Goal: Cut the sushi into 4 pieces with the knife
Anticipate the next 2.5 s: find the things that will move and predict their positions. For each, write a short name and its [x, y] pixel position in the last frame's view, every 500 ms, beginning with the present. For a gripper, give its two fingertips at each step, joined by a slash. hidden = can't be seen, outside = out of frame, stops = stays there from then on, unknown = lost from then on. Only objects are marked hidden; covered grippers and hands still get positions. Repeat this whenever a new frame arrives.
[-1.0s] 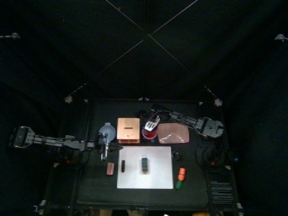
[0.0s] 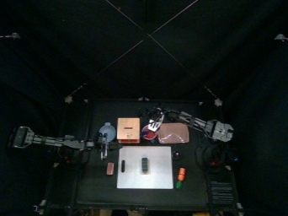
red plastic knife: [148, 131] [148, 134] [149, 138] [148, 141] [147, 143] [145, 146]
left gripper: [123, 146]/[123, 147] [122, 143]/[122, 145] [121, 140]/[121, 142] [124, 140]/[124, 144] [129, 141]/[129, 147] [133, 141]/[133, 150]
right gripper: [144, 125]/[146, 126] [148, 131]/[150, 132] [153, 137]/[153, 138] [153, 140]/[153, 142] [152, 142]/[152, 144] [151, 145]/[151, 147]

